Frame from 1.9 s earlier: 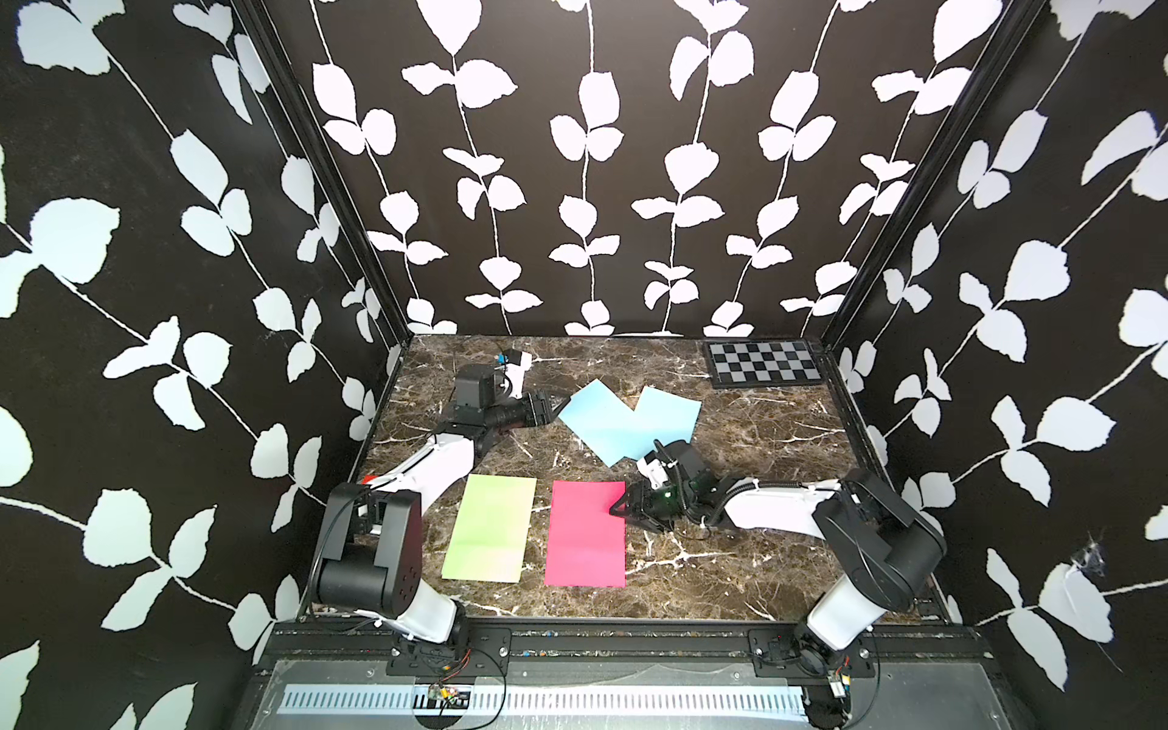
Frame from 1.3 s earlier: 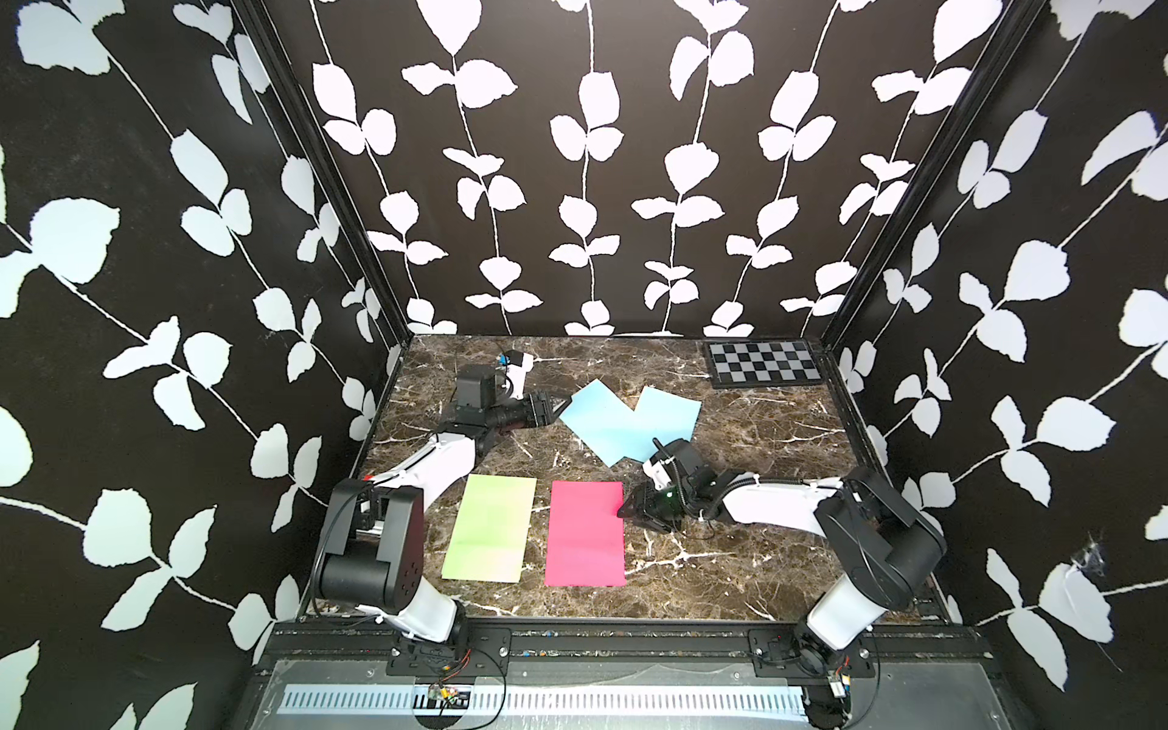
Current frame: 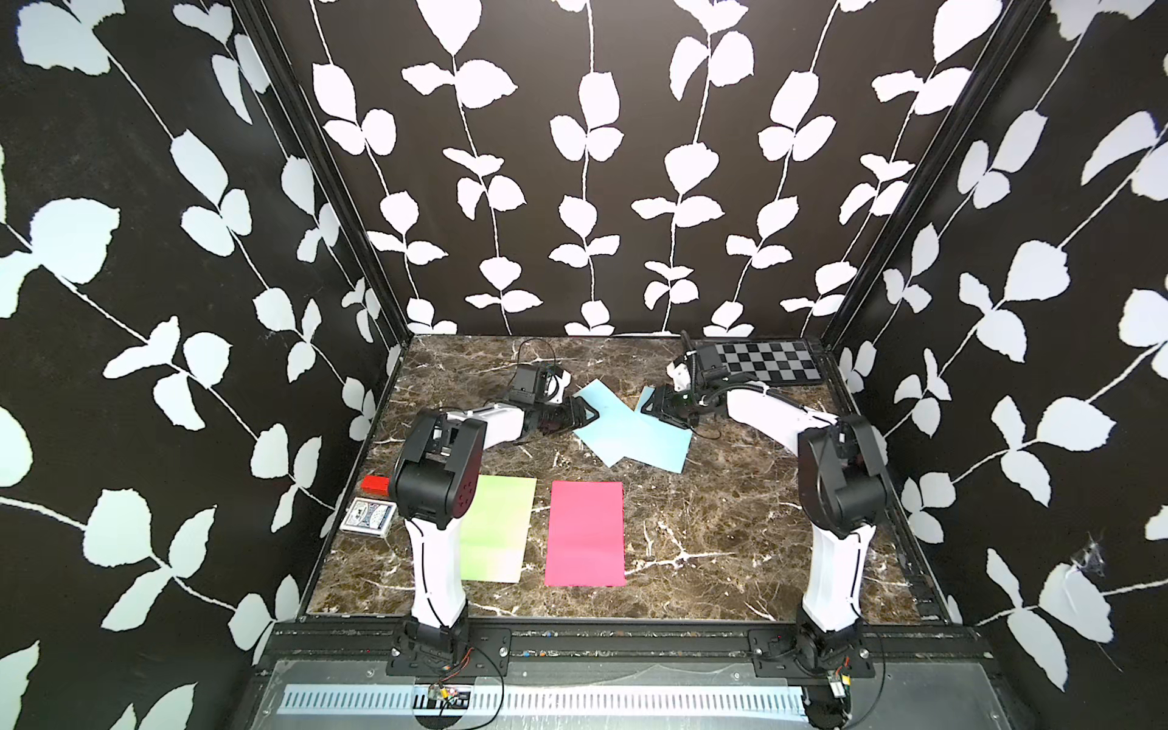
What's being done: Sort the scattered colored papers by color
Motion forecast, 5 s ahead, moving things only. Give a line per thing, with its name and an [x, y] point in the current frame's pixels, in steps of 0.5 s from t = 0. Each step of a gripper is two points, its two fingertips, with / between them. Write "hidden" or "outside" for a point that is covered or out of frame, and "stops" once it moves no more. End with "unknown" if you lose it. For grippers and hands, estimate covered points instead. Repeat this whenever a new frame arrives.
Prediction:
light blue paper sheet: [606, 422] [606, 422] [608, 421] [612, 419] [613, 419] [613, 403] [610, 391] [599, 392] [600, 398] stops
robot's left gripper: [581, 422]/[599, 416] [582, 426]/[599, 419] [584, 423]/[601, 416] [586, 419]/[604, 411] [587, 413]/[604, 406] [576, 411]/[591, 401] [583, 413]/[593, 399] [587, 407]/[593, 391] stops
robot's right gripper: [642, 410]/[659, 417] [646, 409]/[660, 418] [638, 411]/[648, 420] [635, 420]/[642, 426] [637, 432]/[638, 433] [633, 398]/[634, 399] [624, 386]/[624, 387] [619, 397]/[619, 398] [625, 409]/[625, 409] [627, 417]/[627, 417] [627, 418]/[628, 419]

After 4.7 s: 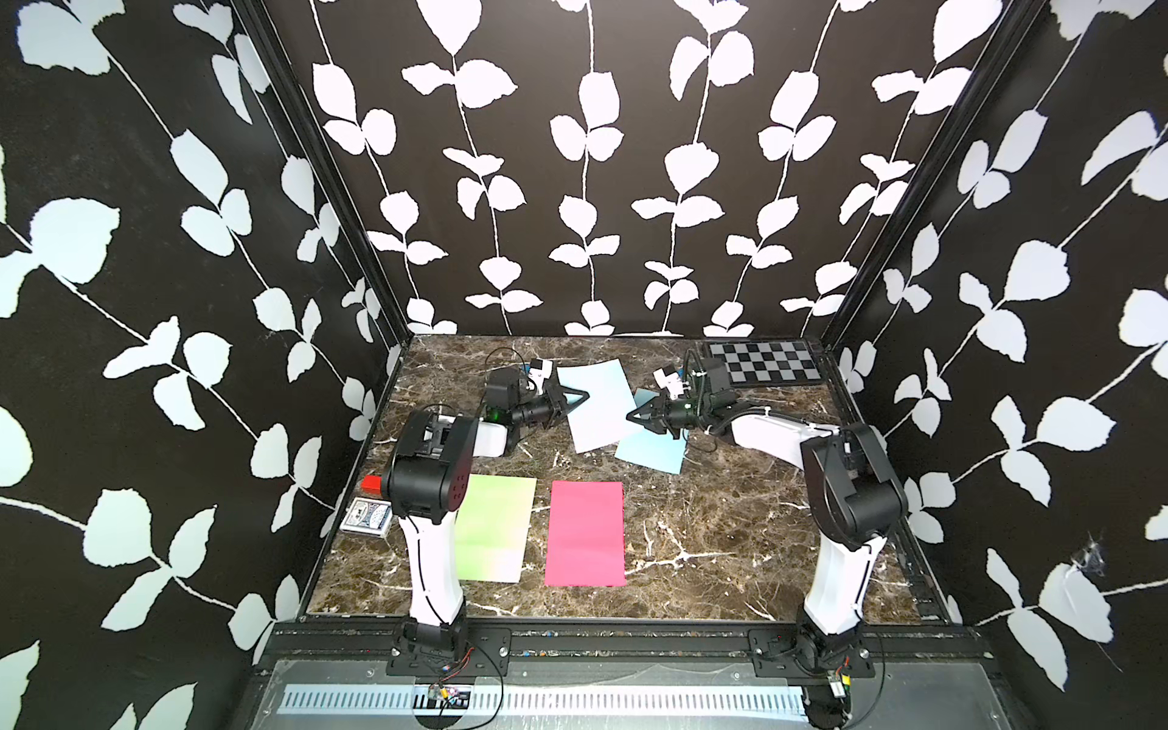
light blue paper sheet: [600, 403] [600, 403] [608, 396] [688, 471] [717, 520] [712, 525] [713, 538] stops
robot's left gripper: [587, 401]/[589, 396] [588, 398]/[588, 398] [603, 391]/[604, 391] [702, 441]/[702, 441] [701, 511]/[701, 511] [696, 516]/[696, 516] [694, 531]/[701, 527] [677, 527]/[694, 521] [649, 515]/[670, 513] [618, 425]/[639, 421] [628, 426]/[646, 421]
robot's right gripper: [627, 417]/[627, 418] [627, 420]/[629, 422] [666, 420]/[681, 427] [726, 423]/[750, 430] [722, 439]/[746, 448] [719, 439]/[742, 448] [715, 440]/[737, 450] [714, 444]/[736, 454] [704, 443]/[725, 454] [678, 446]/[696, 459] [671, 434]/[686, 447]

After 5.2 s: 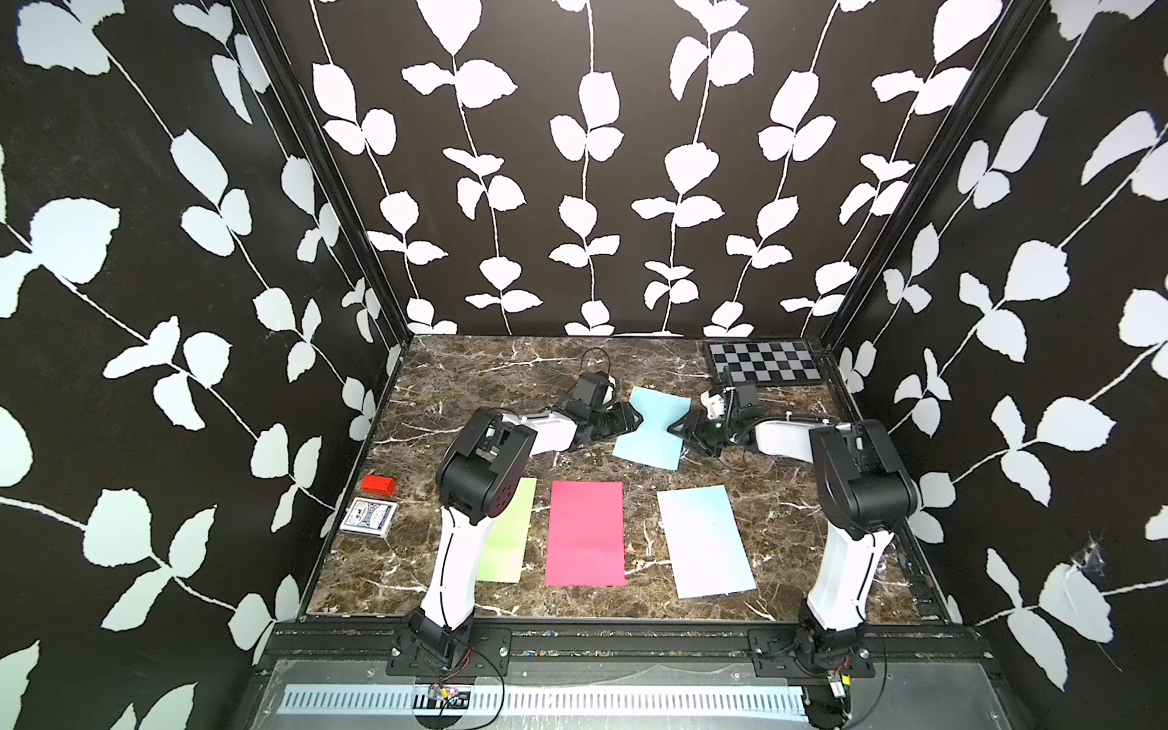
light blue paper sheet: [653, 427] [655, 425] [657, 420] [659, 403] [651, 405] [642, 409] stops
robot's left gripper: [626, 425]/[643, 419] [628, 426]/[645, 419] [618, 421]/[634, 414] [609, 396]/[616, 388] [616, 394]/[621, 387] [619, 401]/[625, 393] [622, 399]/[627, 391] [623, 392]/[628, 385] [621, 404]/[626, 399] [621, 409]/[625, 406] [623, 410]/[624, 409]
robot's right gripper: [668, 430]/[681, 441] [668, 432]/[673, 436] [669, 435]/[670, 436] [672, 399]/[673, 400] [666, 403]/[667, 403] [655, 404]/[655, 404] [652, 405]/[653, 406] [653, 421]/[654, 422] stops

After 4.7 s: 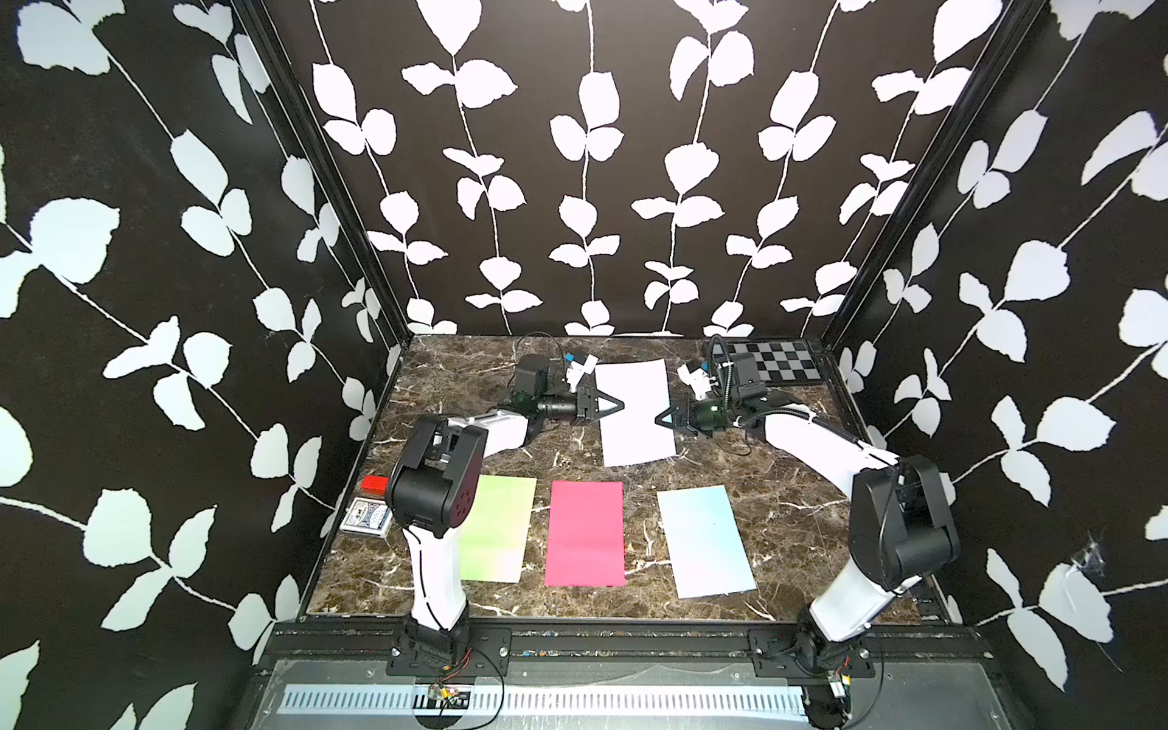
light blue paper sheet: [635, 412] [634, 409] [635, 406] [637, 408] [637, 413] [637, 415] [637, 418] [638, 420] [672, 430] [718, 463] [737, 507]
robot's left gripper: [621, 409]/[624, 407] [623, 410]/[624, 410] [621, 413]/[624, 411] [622, 411]/[624, 410] [624, 408]/[625, 407] [624, 411]/[625, 410] [625, 410]/[625, 410] [625, 410]/[625, 410] [646, 412]/[646, 412] [719, 441]/[719, 441] [721, 499]/[722, 499]
robot's right gripper: [655, 421]/[656, 421] [654, 416]/[655, 416] [655, 413]/[656, 413] [655, 415]/[656, 415] [657, 423]/[658, 423] [657, 423]/[658, 423] [657, 431]/[658, 431] [655, 428]/[661, 432] [683, 421]/[702, 427] [748, 427]/[781, 436] [753, 437]/[787, 448]

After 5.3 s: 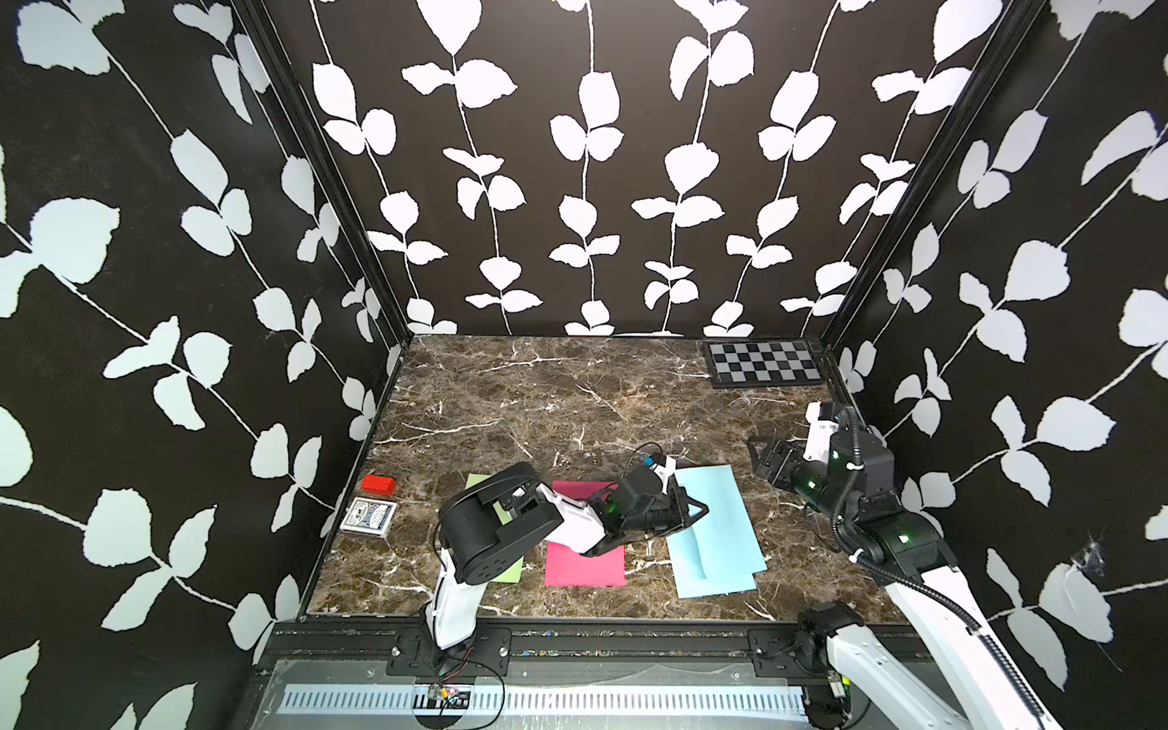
light blue paper sheet: [719, 520] [716, 533] [715, 538] [711, 537] stops
robot's left gripper: [707, 511]/[707, 511] [697, 521]/[698, 521] [704, 526]/[705, 526] [695, 521]/[696, 520] [694, 527]/[694, 526] [692, 525]/[695, 523] [685, 527]/[693, 523] [679, 526]/[689, 523] [681, 523]/[692, 521] [677, 525]/[690, 522] [664, 525]/[679, 523]

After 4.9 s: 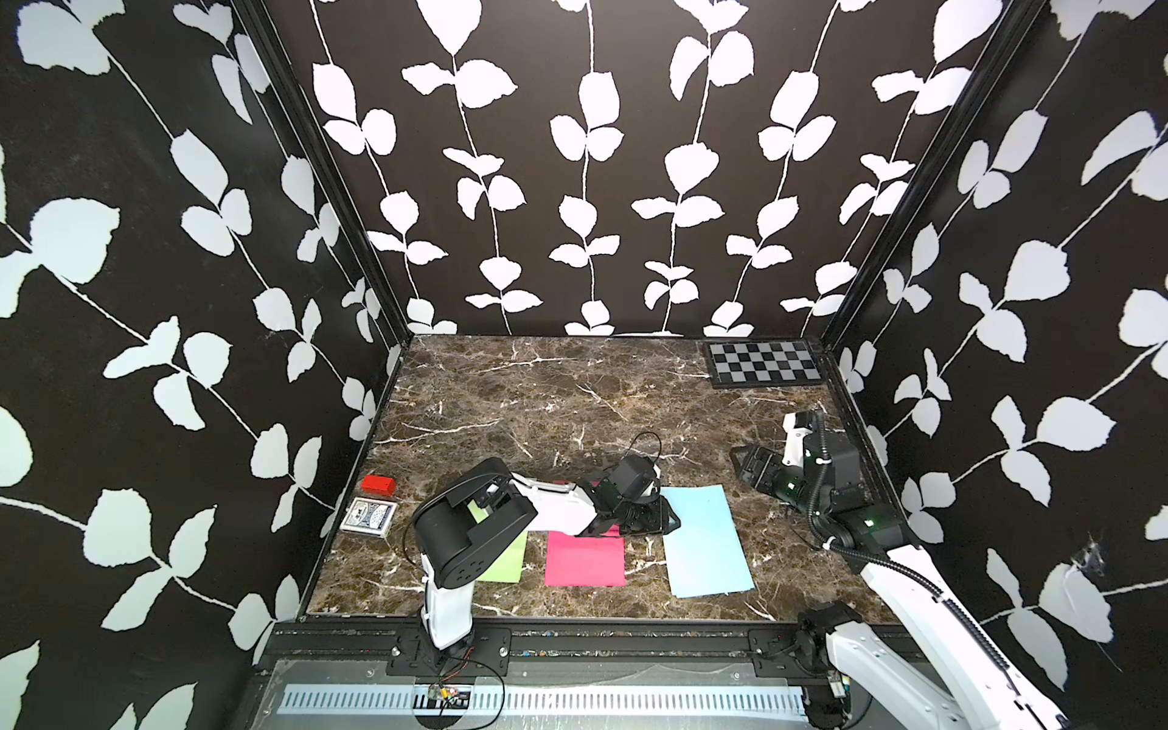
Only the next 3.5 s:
robot's left gripper: [665, 526]/[679, 524] [658, 524]/[673, 523] [644, 509]/[664, 510] [577, 436]/[620, 439] [431, 421]/[478, 418] [441, 433]/[485, 433] [450, 433]/[493, 434] [453, 429]/[496, 431]
robot's right gripper: [732, 451]/[764, 464] [730, 451]/[762, 464] [725, 450]/[757, 464] [718, 450]/[759, 464] [731, 429]/[775, 440] [744, 434]/[790, 441] [763, 427]/[813, 432] [756, 435]/[801, 436]

